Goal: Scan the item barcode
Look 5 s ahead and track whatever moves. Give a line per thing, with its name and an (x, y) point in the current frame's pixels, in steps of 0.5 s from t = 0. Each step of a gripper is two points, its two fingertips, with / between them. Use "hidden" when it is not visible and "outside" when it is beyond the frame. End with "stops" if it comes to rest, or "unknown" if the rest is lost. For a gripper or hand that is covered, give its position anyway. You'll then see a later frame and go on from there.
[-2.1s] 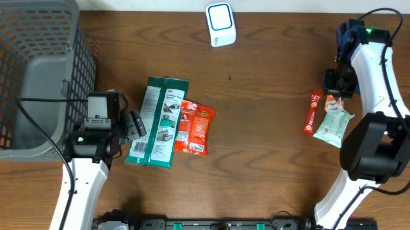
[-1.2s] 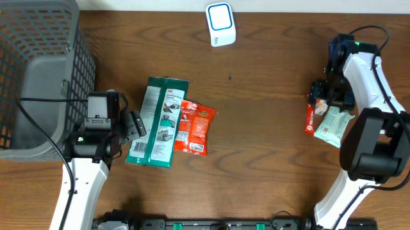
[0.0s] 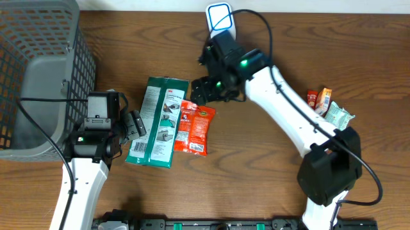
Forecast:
red snack pouch: (194, 127) (194, 127) (197, 130) (203, 134) (208, 137) (208, 137) (209, 143) (210, 148) stops
robot's left gripper: (110, 130)/(137, 121) (110, 130)/(137, 121) (110, 130)/(137, 121) (110, 130)/(137, 121) (110, 130)/(137, 121) (110, 130)/(137, 121) (110, 130)/(137, 121) (110, 130)/(137, 121) (111, 132)/(137, 122) (146, 130)/(147, 129) (177, 142)/(178, 142)
robot's right gripper: (192, 99)/(213, 95) (183, 101)/(183, 101) (182, 113)/(182, 113) (199, 119)/(199, 119) (214, 126)/(214, 126) (199, 109)/(199, 109) (217, 122)/(217, 122) (233, 146)/(233, 145) (237, 116)/(254, 112) (242, 107)/(258, 102) (240, 120)/(256, 116)

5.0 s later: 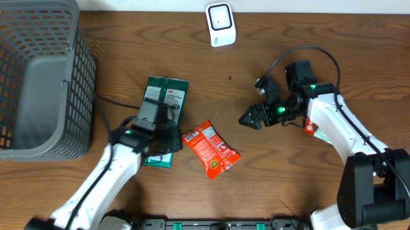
red snack pouch: (210, 148) (211, 148) (212, 149) (209, 150) (207, 152) (208, 150) (212, 147) (216, 143) (228, 139) (235, 138) (242, 128)
robot's left gripper: (177, 142)/(178, 142) (187, 145)/(189, 145) (187, 144)/(190, 143) (186, 144)/(190, 143) (186, 144)/(189, 143) (183, 145)/(190, 144) (176, 131)/(196, 128) (135, 124)/(159, 116) (128, 129)/(154, 119) stops
robot's right gripper: (240, 120)/(256, 116) (234, 130)/(248, 127) (219, 140)/(233, 138) (212, 145)/(220, 147) (204, 153)/(209, 153) (205, 152)/(207, 152) (206, 152)/(207, 152) (216, 144)/(218, 143) (231, 141)/(233, 140) (234, 139)/(236, 138) (240, 132)/(242, 131)

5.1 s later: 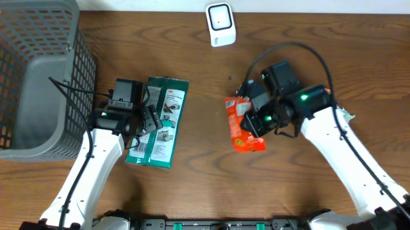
red snack pouch: (244, 124) (268, 89) (261, 57) hidden hidden (238, 18) (237, 18) (236, 17) hidden hidden (270, 107)
robot's right gripper: (244, 124)/(246, 123) (266, 91)/(269, 90) (259, 60)/(262, 58) (247, 23)/(249, 20) (241, 6)/(242, 4) (236, 24)/(237, 22) (235, 24)/(235, 21) (234, 23)/(234, 20) (250, 20)/(252, 17) (266, 66)/(269, 65) (268, 98)/(270, 97)

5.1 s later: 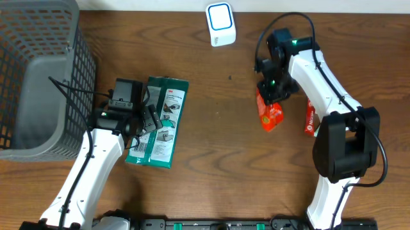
red snack pouch: (270, 107) (274, 111) (278, 114) (280, 114) (281, 114) (295, 114) (305, 115) (308, 114) (311, 113) stops
small orange box: hidden hidden (324, 101) hidden (324, 101) (329, 102) (333, 102) (334, 103) stops
red stick sachet: (311, 113) (311, 113) (311, 113) (311, 113) (311, 113) hidden hidden hidden (325, 114) stops
mint green wipes packet: (334, 125) (334, 125) (334, 125) (334, 125) (334, 125) (336, 126) (338, 126) (340, 127) stops
robot's left gripper: (128, 130)/(154, 120) (128, 130)/(154, 120) (128, 130)/(154, 120) (128, 130)/(154, 120) (128, 130)/(154, 120) (128, 130)/(154, 120) (128, 130)/(154, 120) (128, 130)/(154, 120) (130, 127)/(153, 119) (140, 115)/(142, 115) (140, 120)/(143, 120)
robot's right gripper: (268, 103)/(270, 102) (276, 110)/(279, 110) (274, 117)/(298, 110) (266, 99)/(296, 95) (248, 101)/(248, 101) (274, 107)/(274, 107) (288, 109)/(294, 108) (249, 106)/(260, 105) (224, 111)/(236, 109) (218, 112)/(230, 110) (218, 112)/(230, 110)

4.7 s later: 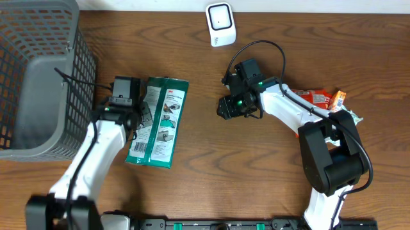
green 3M gloves pack: (158, 122) (160, 123) (176, 128) (184, 130) (184, 130) (184, 131) (182, 132) (182, 133) (183, 132) (186, 129) (190, 125)
robot's left gripper: (137, 118)/(138, 117) (140, 119)/(147, 118) (158, 130)/(166, 128) (167, 130)/(175, 127) (167, 131)/(175, 128) (167, 131)/(175, 128) (167, 131)/(175, 128) (167, 131)/(175, 128) (167, 131)/(176, 127) (164, 130)/(174, 127) (154, 139)/(164, 136)
robot's right gripper: (218, 112)/(230, 110) (217, 112)/(231, 109) (215, 113)/(229, 111) (212, 123)/(228, 123) (200, 133)/(215, 133) (189, 137)/(197, 137) (180, 141)/(187, 139) (178, 143)/(185, 141) (181, 141)/(184, 140) (189, 138)/(189, 138) (191, 135)/(191, 135)

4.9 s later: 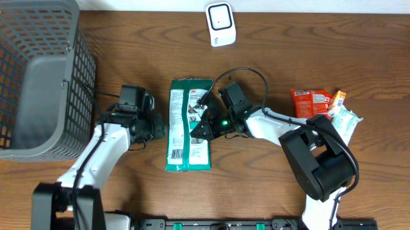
green 3M gloves pack: (190, 125) (190, 125) (190, 128) (189, 128) (200, 123) (215, 115) (220, 115) (220, 106) (224, 91) (235, 57) (242, 33)
robot's left gripper: (154, 133)/(164, 130) (161, 144)/(170, 141) (166, 142)/(175, 140) (167, 143)/(176, 140) (156, 131)/(171, 128) (128, 129)/(154, 122) stops
robot's right gripper: (192, 135)/(192, 135) (192, 134)/(192, 134) (191, 135)/(192, 134) (192, 134)/(192, 134) (203, 132)/(203, 132) (218, 125)/(218, 125) (221, 122)/(221, 122) (222, 116)/(222, 116) (225, 108)/(225, 108) (230, 68)/(230, 68) (237, 44)/(237, 44)

